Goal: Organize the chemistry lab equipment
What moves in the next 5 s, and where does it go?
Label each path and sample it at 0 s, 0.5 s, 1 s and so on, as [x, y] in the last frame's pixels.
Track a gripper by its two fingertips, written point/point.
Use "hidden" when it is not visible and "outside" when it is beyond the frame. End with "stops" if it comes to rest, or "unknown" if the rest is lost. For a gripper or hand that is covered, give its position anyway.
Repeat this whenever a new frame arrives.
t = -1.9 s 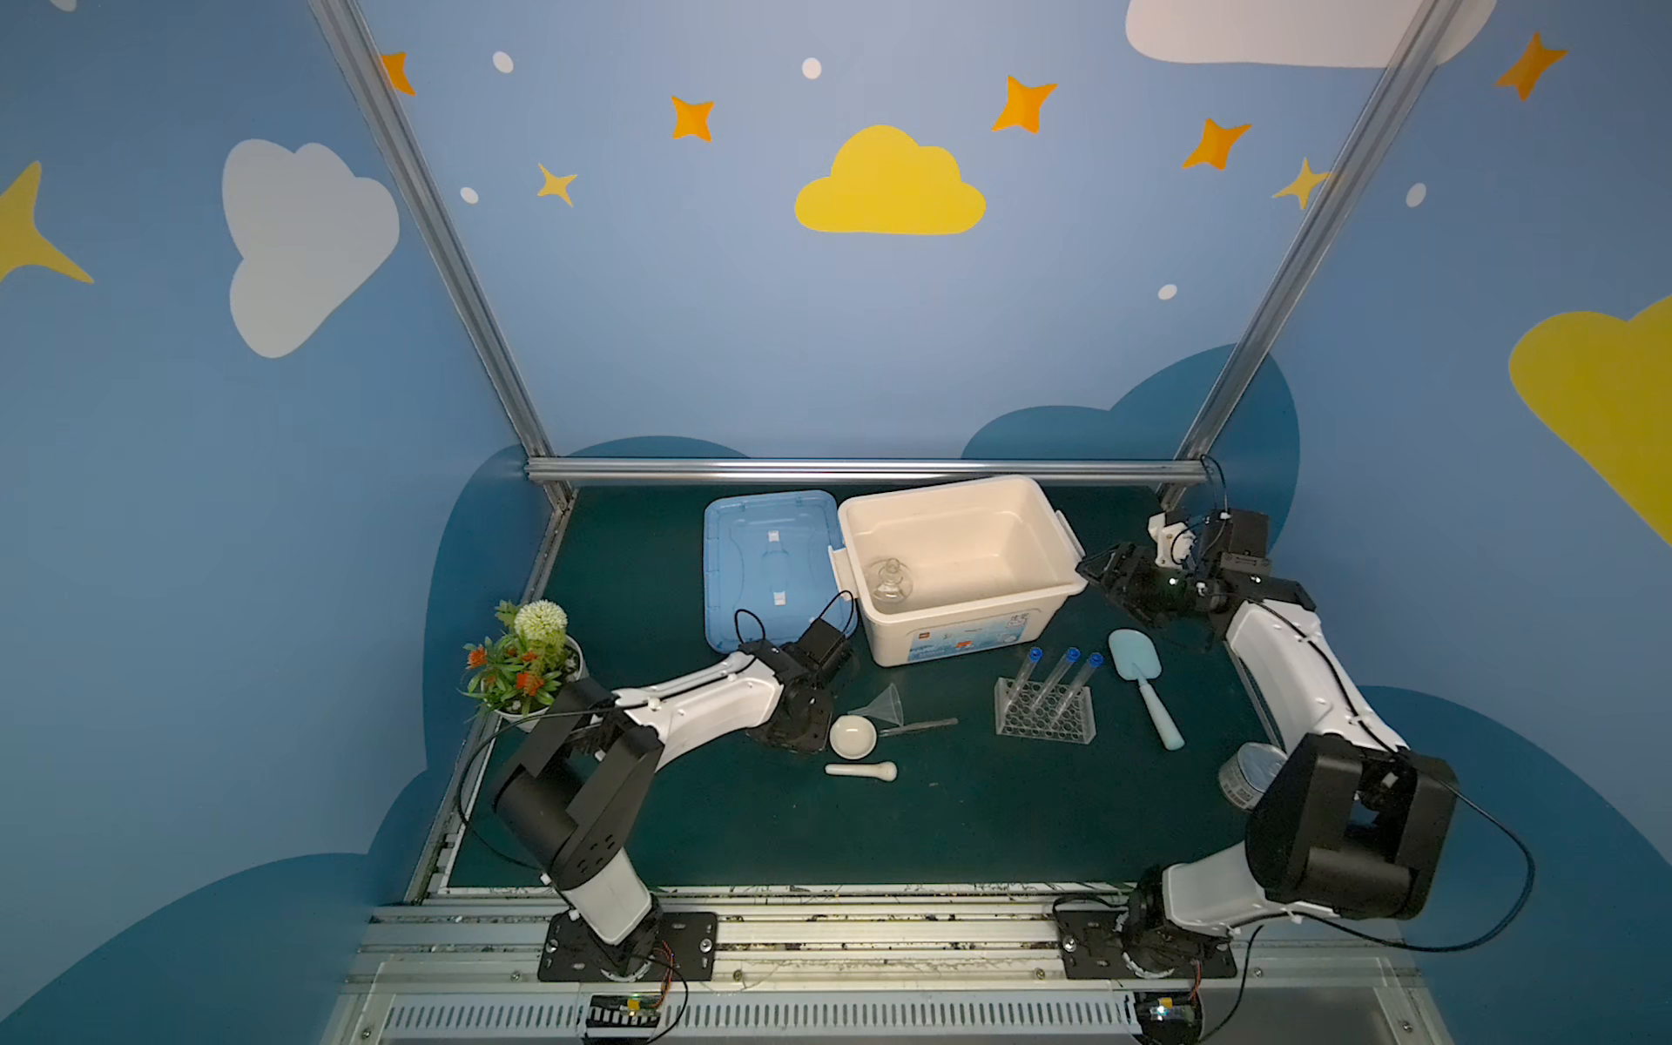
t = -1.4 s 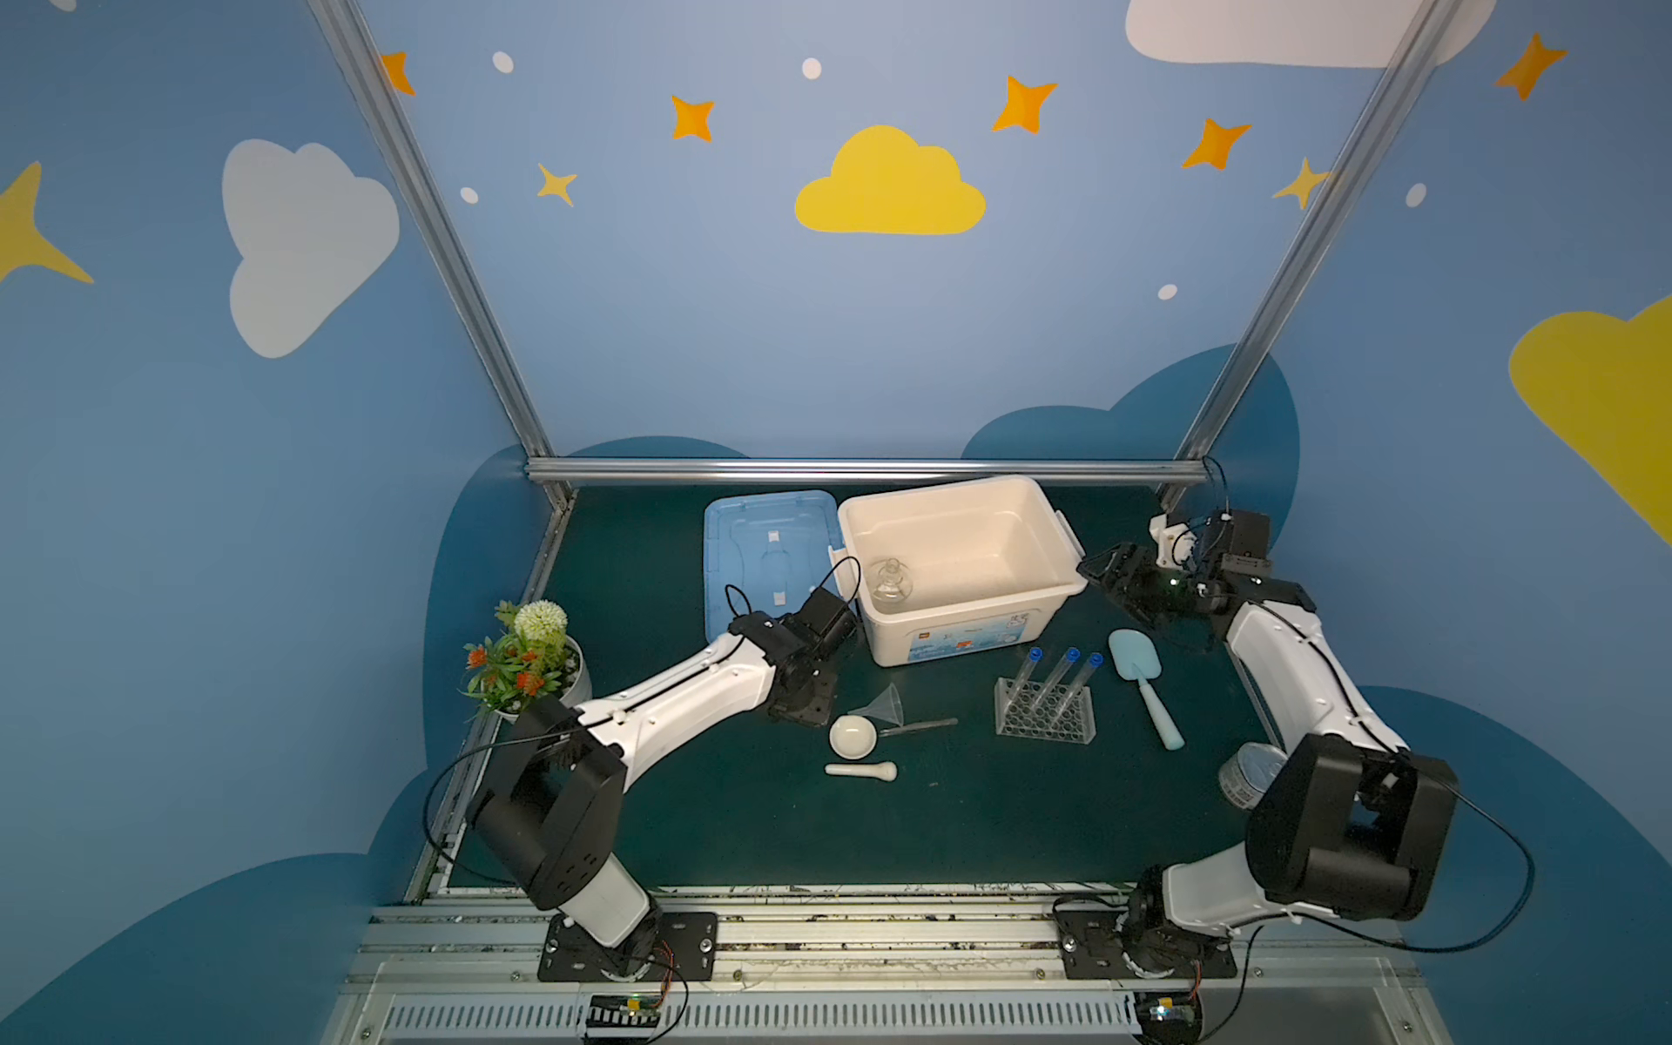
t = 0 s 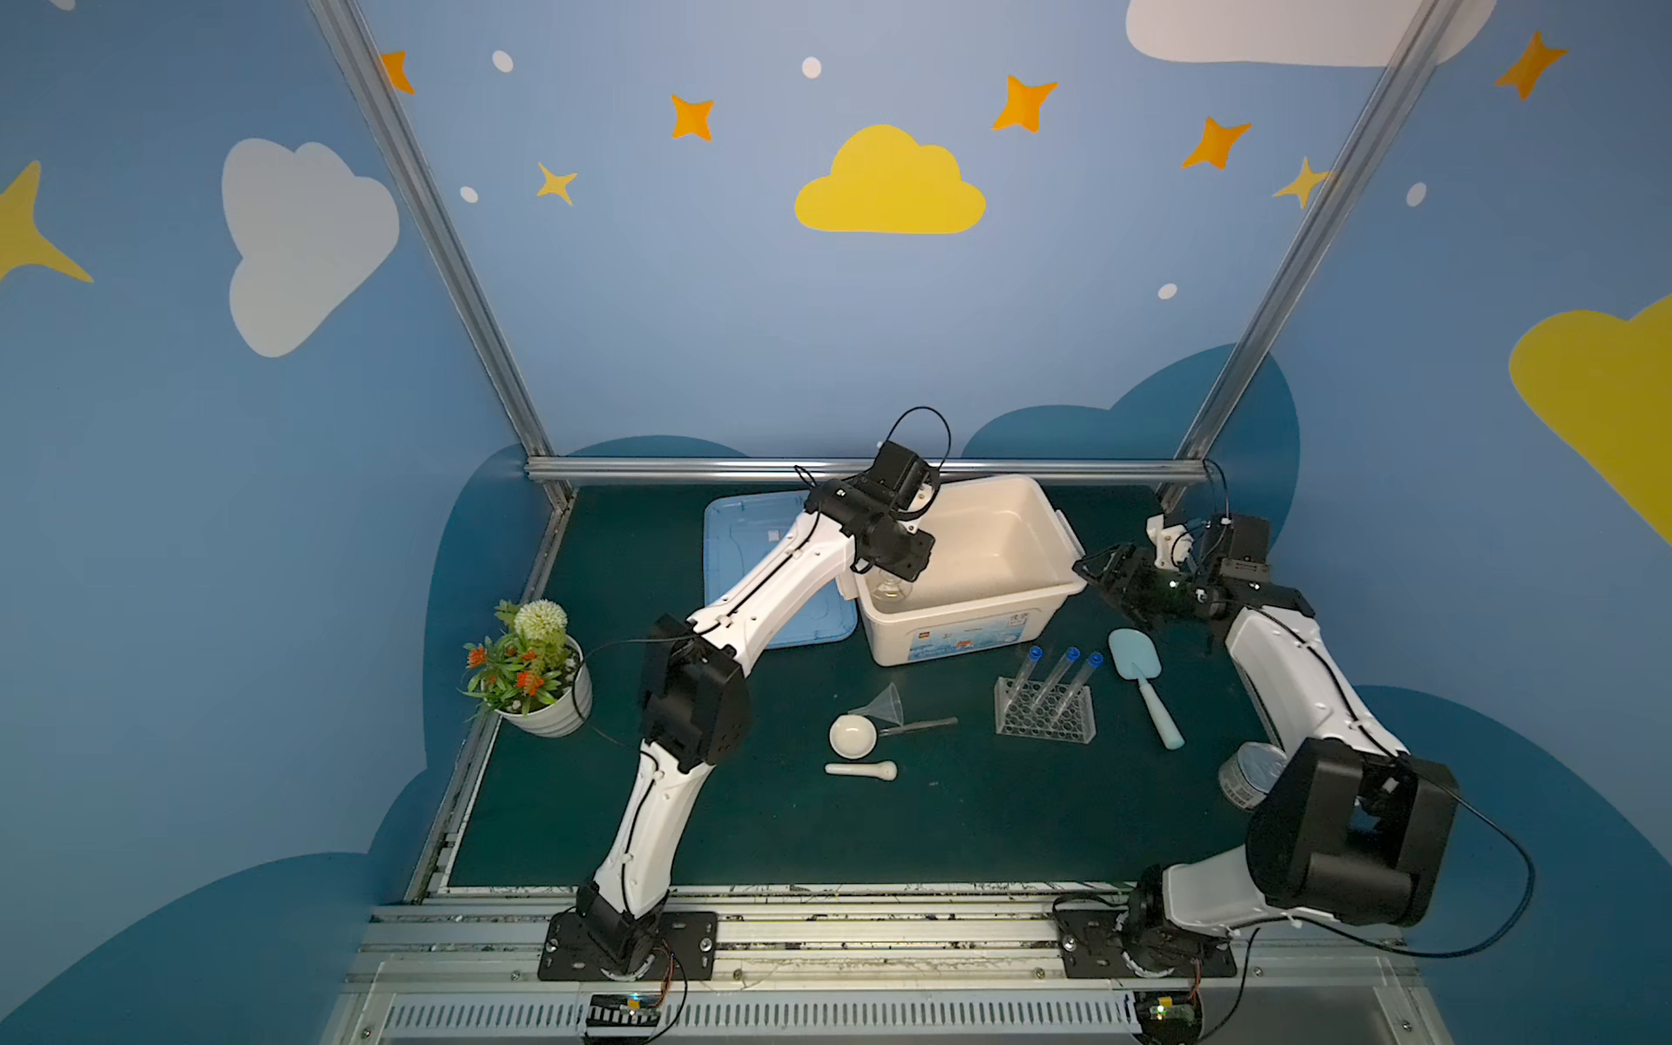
robot's left gripper: [899, 552]/[921, 562] [902, 577]/[922, 589] [897, 597]/[914, 612] [892, 599]/[907, 615] [890, 606]/[905, 623] [882, 595]/[911, 625] [891, 537]/[939, 575] [847, 549]/[906, 586] [788, 655]/[853, 678] [817, 707]/[881, 726] [823, 725]/[884, 743]

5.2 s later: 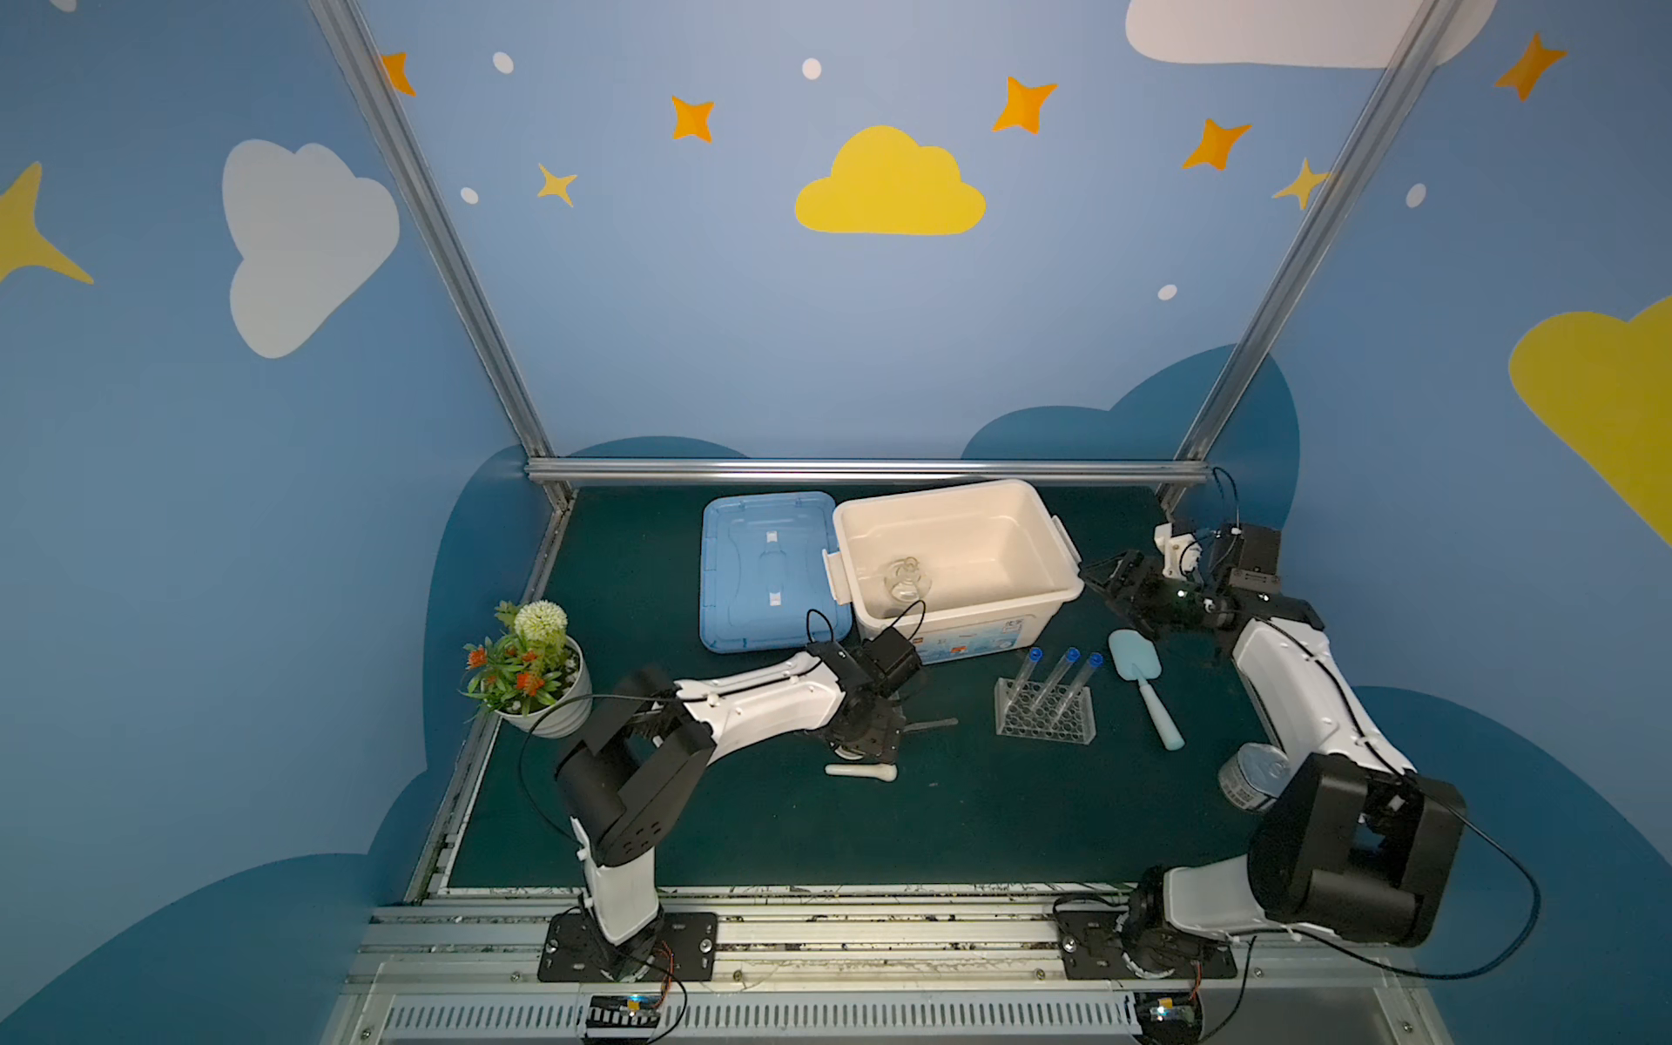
white mortar bowl: [852, 737] [852, 737] [852, 737] [852, 737] [852, 737] hidden hidden hidden [891, 601] stops
robot's left gripper: [823, 729]/[882, 747] [826, 733]/[877, 750] [827, 732]/[873, 747] [831, 732]/[870, 745] [826, 726]/[865, 740] [821, 689]/[861, 704] [822, 624]/[864, 639] [880, 558]/[918, 576] [903, 574]/[936, 593] [895, 596]/[926, 614] [892, 611]/[922, 629]

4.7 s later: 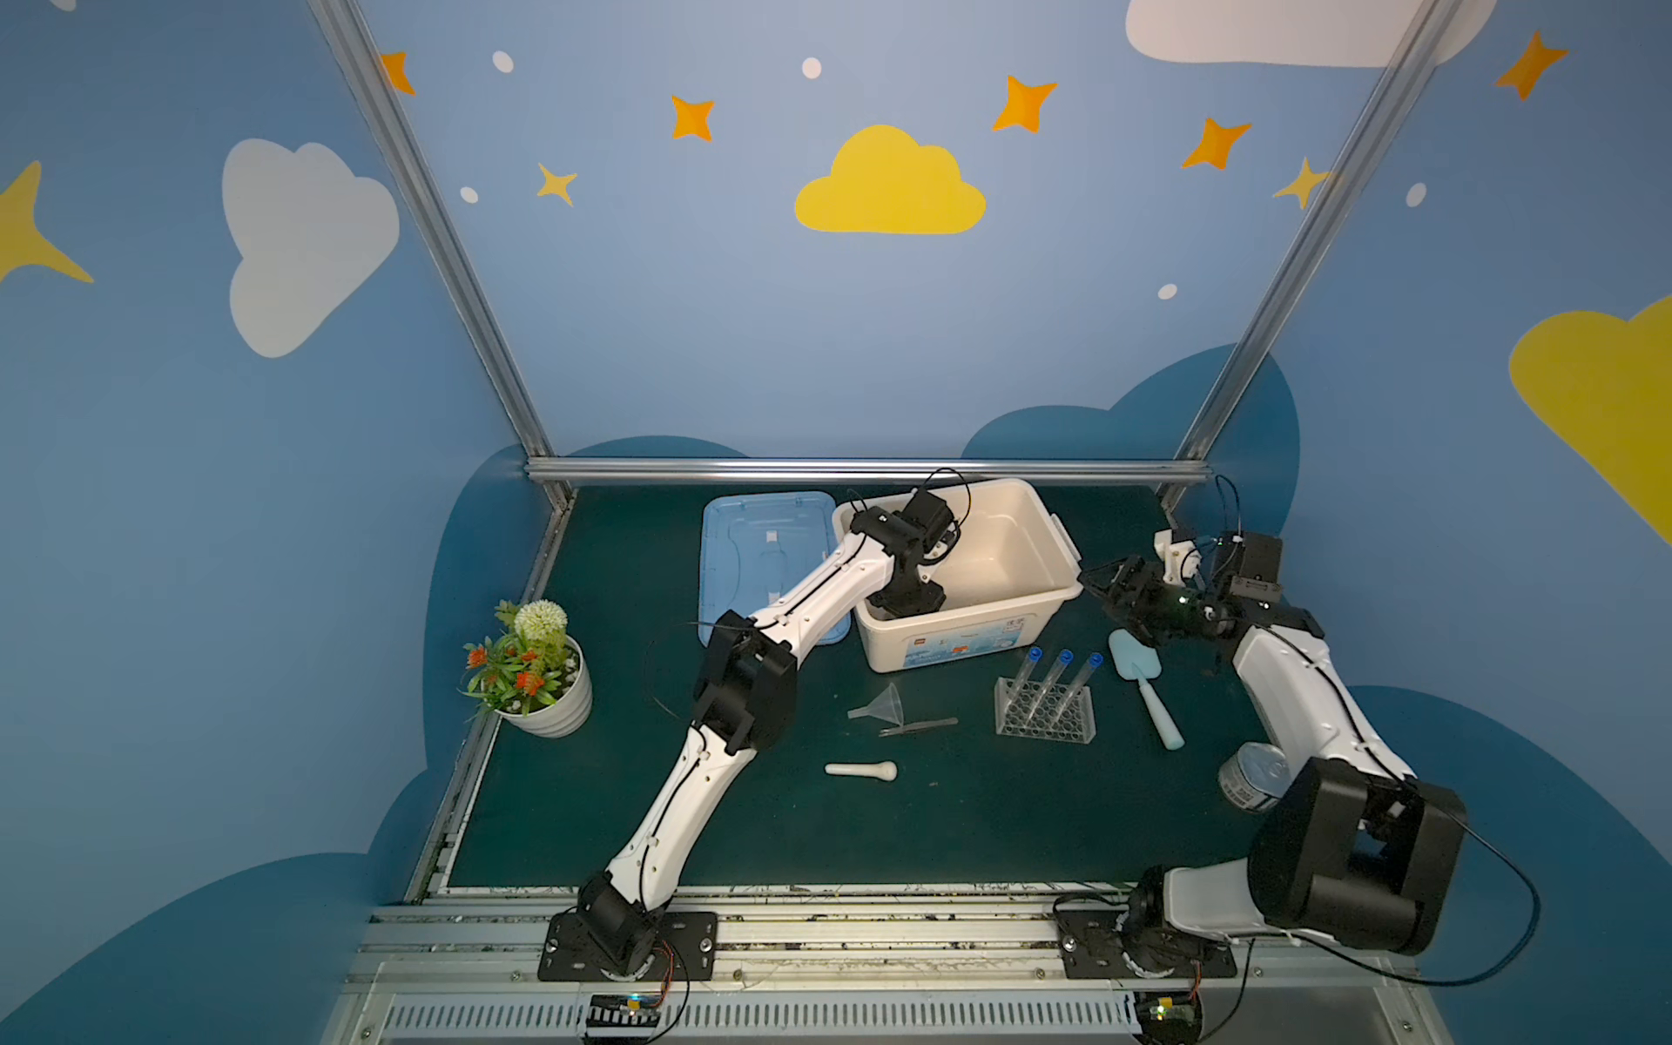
robot's left gripper: [895, 603]/[926, 622] [892, 611]/[922, 629] [890, 609]/[920, 628] [888, 609]/[918, 629] [884, 603]/[926, 629] [888, 582]/[938, 610] [887, 532]/[944, 562] [833, 572]/[892, 605] [806, 634]/[860, 678] [817, 717]/[858, 769] [839, 758]/[865, 806]

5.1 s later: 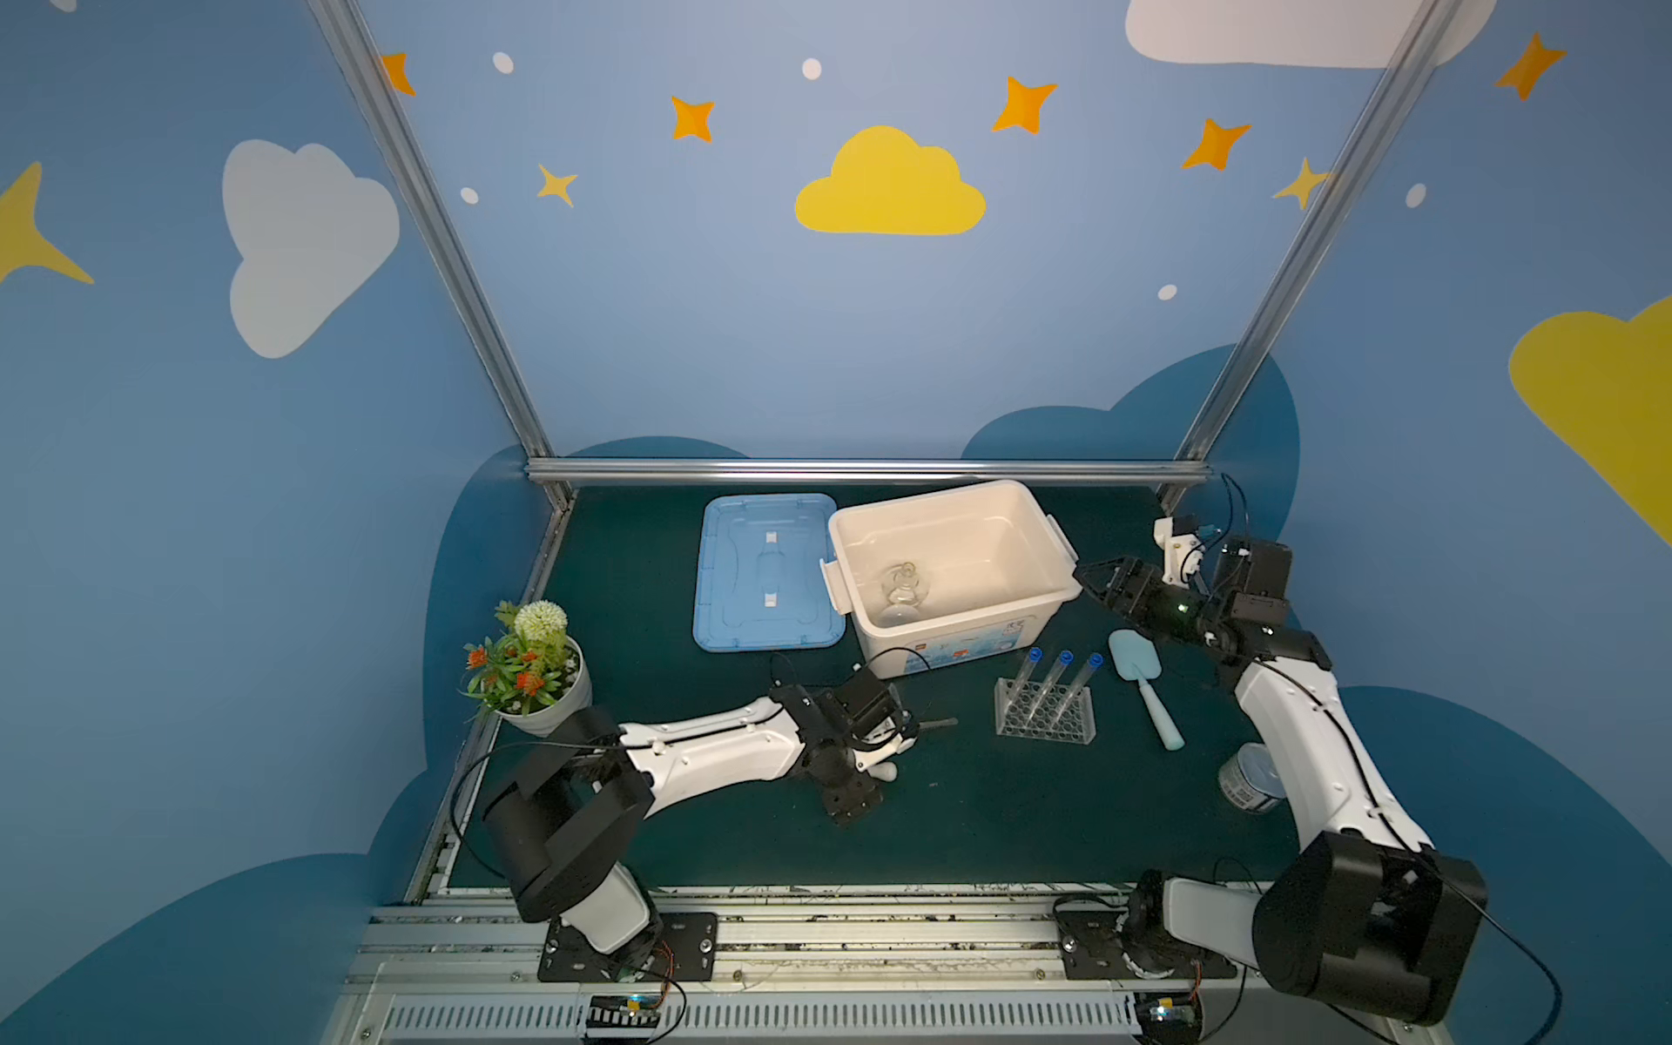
white pestle: [862, 771] [862, 771] [862, 773] [865, 759] [867, 738] [862, 673] [870, 608] [888, 576] [901, 580] [914, 583] [925, 590]
robot's left gripper: [840, 763]/[864, 809] [845, 762]/[866, 804] [858, 775]/[864, 787] [860, 779]/[863, 785] [864, 745]/[867, 751] [857, 687]/[862, 692] [865, 610]/[870, 614] [900, 552]/[906, 556] [932, 545]/[937, 547] [936, 572]/[941, 575] [929, 594]/[934, 597]
robot's right gripper: [1076, 572]/[1102, 593] [1076, 572]/[1102, 593] [1076, 572]/[1102, 593] [1076, 572]/[1102, 593] [1066, 572]/[1091, 594] [1061, 559]/[1077, 572] [1056, 568]/[1063, 573] [1057, 577]/[1061, 580] stops

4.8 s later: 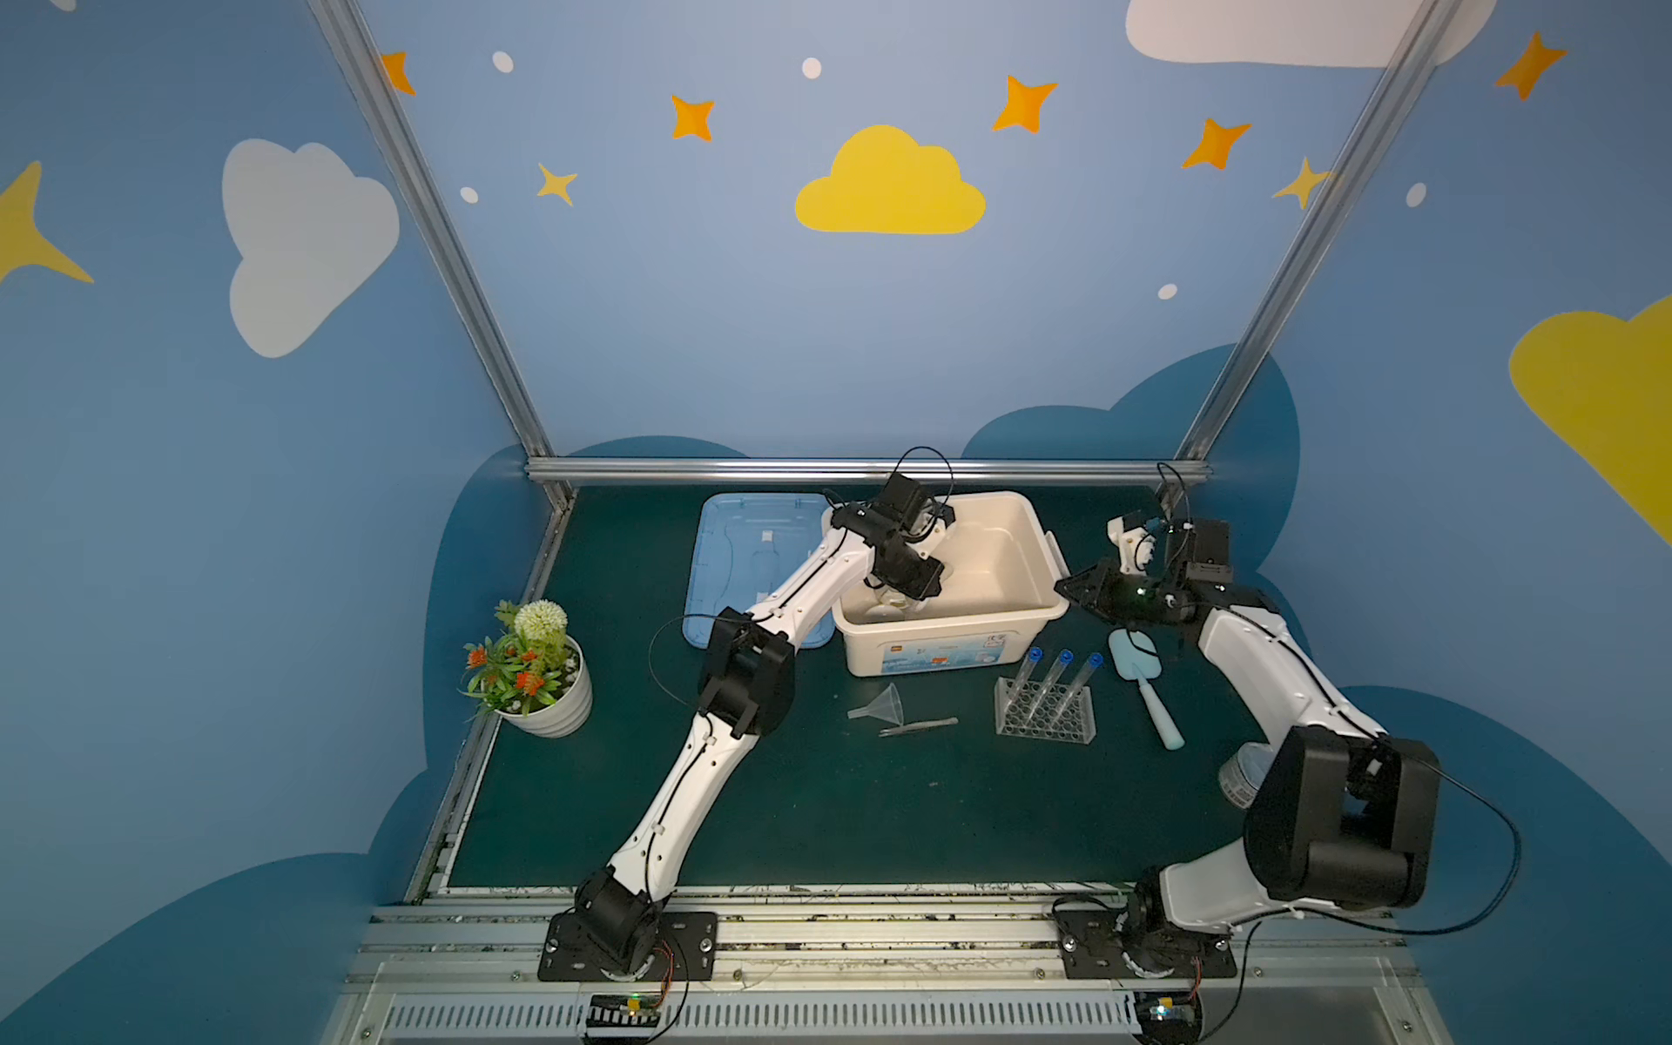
robot's left gripper: [931, 587]/[936, 589] [926, 591]/[943, 599] [928, 544]/[974, 561] [882, 460]/[942, 479] [758, 575]/[824, 583] [736, 653]/[800, 653] [725, 690]/[789, 684] stops
robot's right gripper: [1058, 587]/[1063, 590] [1060, 577]/[1076, 589] [1062, 548]/[1087, 560] [958, 643]/[981, 645] [906, 719]/[928, 719] [891, 729]/[916, 728] [877, 722]/[901, 722] [876, 720]/[899, 719] [873, 714]/[895, 713] stops

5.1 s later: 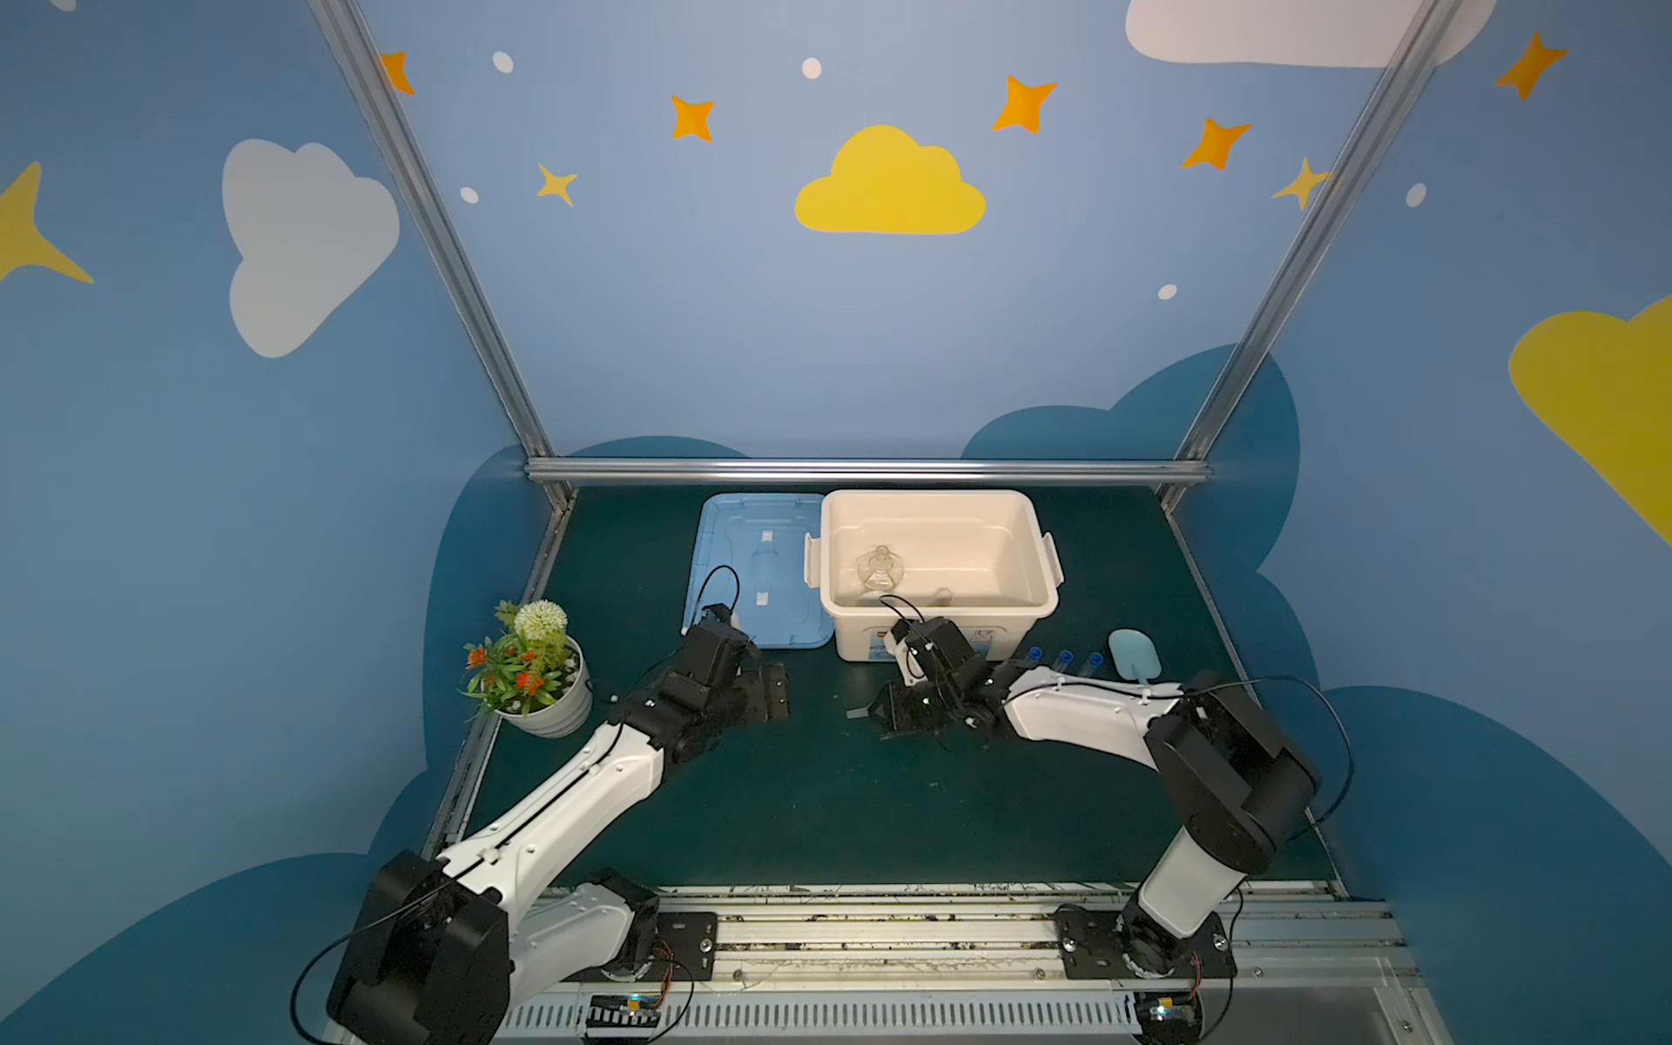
clear funnel: [880, 705] [878, 708] [878, 710] [864, 688] [942, 588] [990, 533] [992, 539] [988, 563] [983, 578] [978, 584] [975, 589]
robot's right gripper: [871, 712]/[884, 711] [875, 712]/[880, 712] [873, 711]/[874, 711] [864, 695]/[865, 695] [903, 599]/[904, 599] [987, 526]/[988, 526] [975, 533]/[975, 533] [974, 561]/[974, 562] [971, 574]/[971, 574] [966, 582]/[966, 582] [962, 585]/[963, 585]

